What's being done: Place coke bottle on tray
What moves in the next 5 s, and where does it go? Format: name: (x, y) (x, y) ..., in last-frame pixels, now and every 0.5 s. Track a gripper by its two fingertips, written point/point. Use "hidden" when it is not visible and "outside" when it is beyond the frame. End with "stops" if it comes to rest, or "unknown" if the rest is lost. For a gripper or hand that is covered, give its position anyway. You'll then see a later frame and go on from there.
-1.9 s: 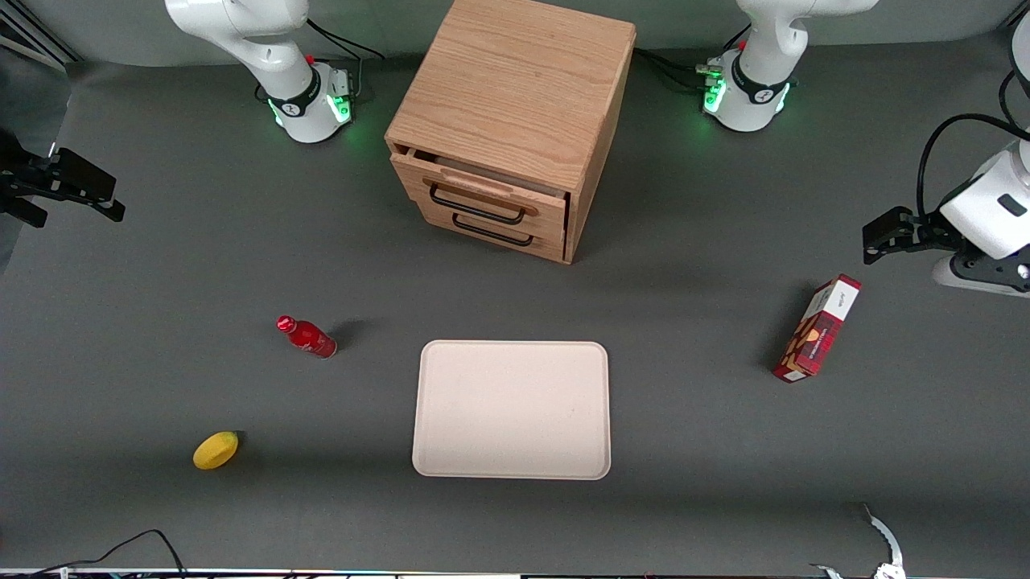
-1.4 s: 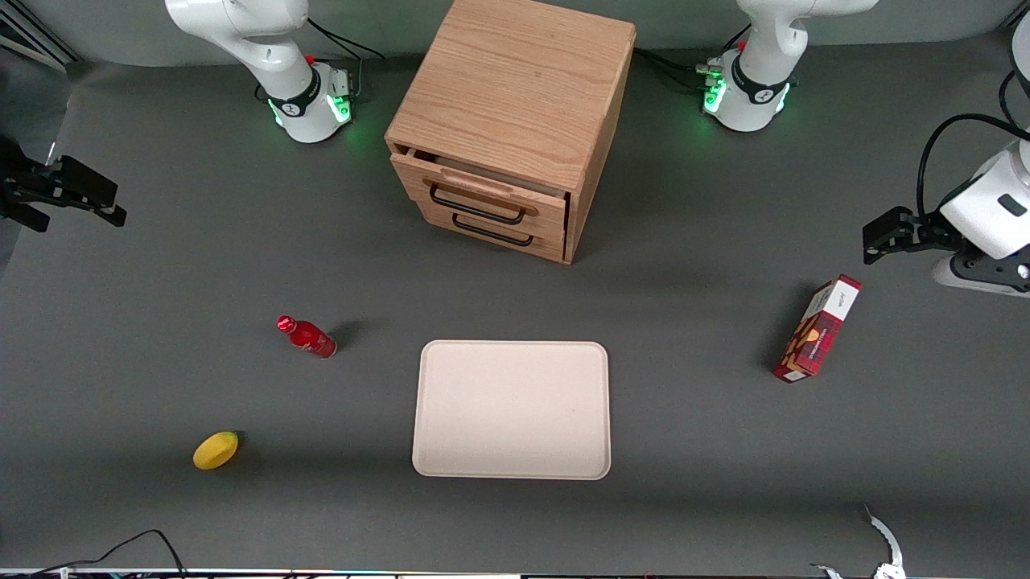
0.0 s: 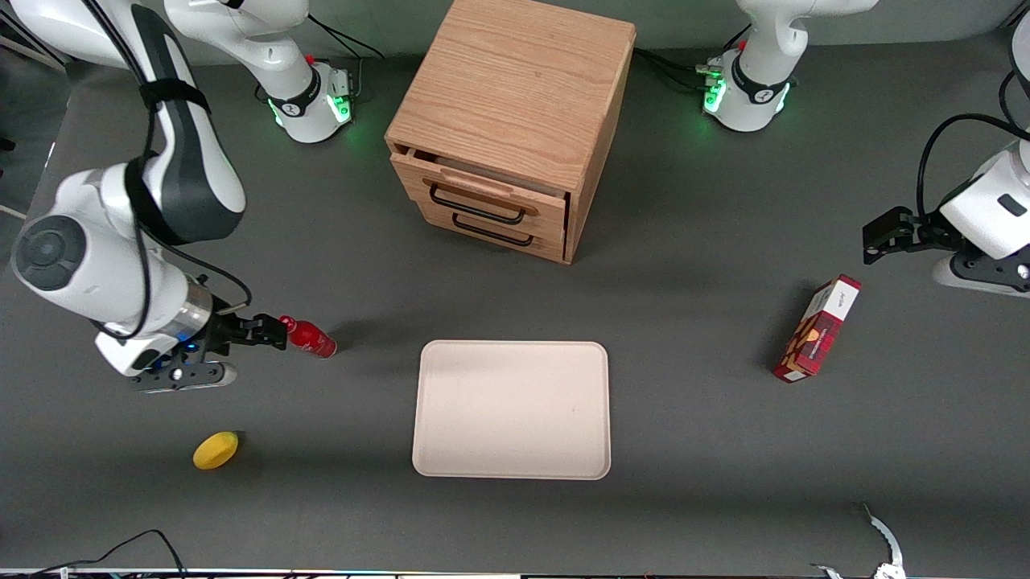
red coke bottle: (307, 338) (307, 338) (307, 338) (307, 338) (308, 338) (309, 338) (299, 333) (263, 316) (228, 302) (252, 301) (346, 313)
gripper: (230, 350)/(282, 345) (250, 332)/(299, 327) (254, 325)/(301, 321) (258, 325)/(304, 321) (264, 325)/(299, 323) (282, 326)/(297, 324) (281, 323)/(296, 322) (242, 305)/(259, 303) (169, 275)/(189, 274) (194, 288)/(215, 287) (314, 293)/(333, 293)

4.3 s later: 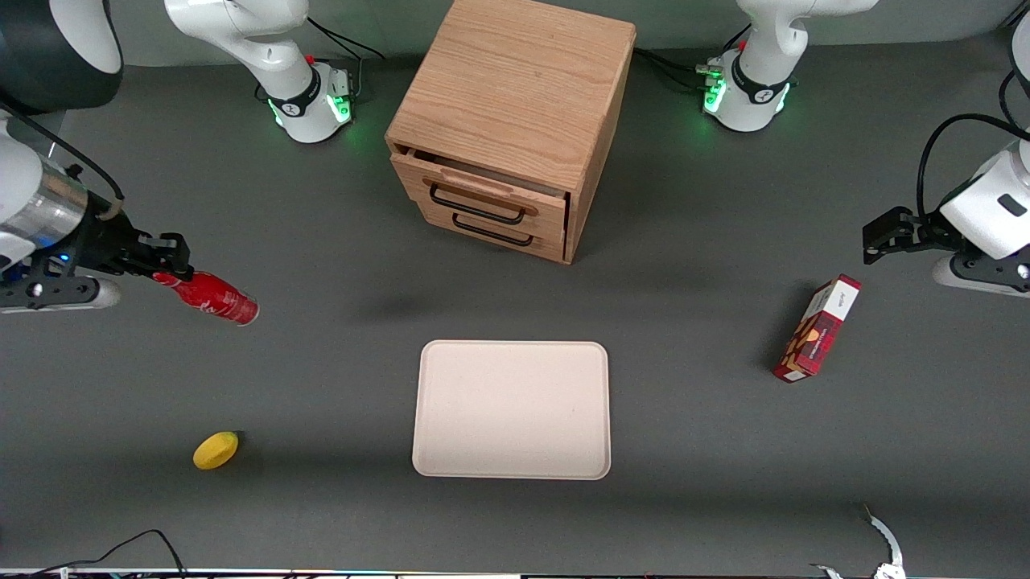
red coke bottle: (209, 296) (302, 308) (383, 322) (413, 348) (433, 353) (435, 354) (430, 378) (423, 412) stops
gripper: (169, 277)/(190, 276) (258, 292)/(279, 292) (366, 303)/(385, 304) (397, 341)/(414, 343) (416, 339)/(432, 340) (416, 340)/(432, 341) (410, 364)/(426, 365) (400, 399)/(417, 399) (403, 403)/(419, 403) (403, 404)/(419, 404) (386, 404)/(432, 403)

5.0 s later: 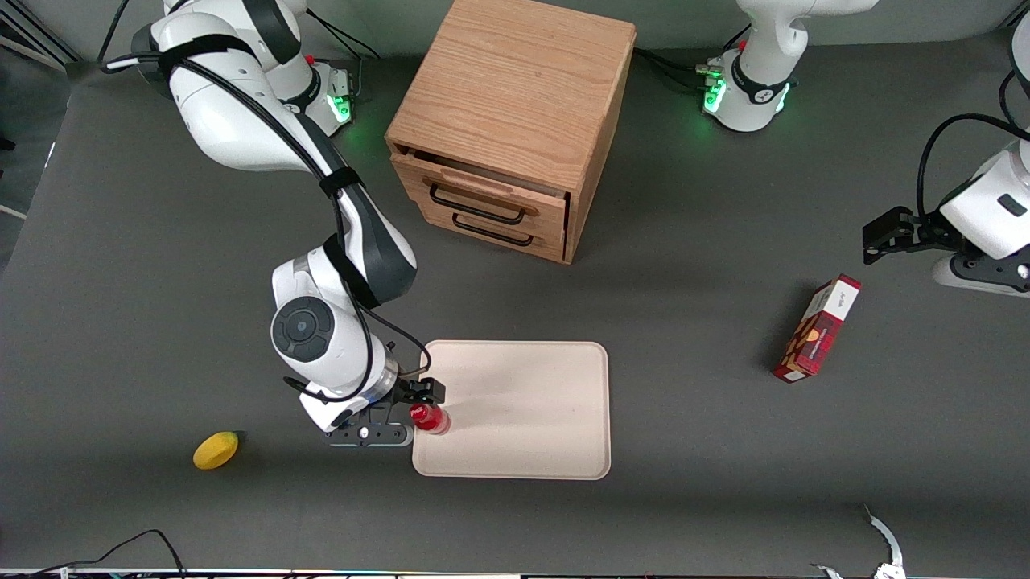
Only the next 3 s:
gripper: (386, 404)/(432, 403) (381, 406)/(431, 406) (307, 382)/(361, 386) (201, 320)/(257, 324) (128, 263)/(187, 265) (76, 223)/(140, 225) (59, 215)/(127, 214)

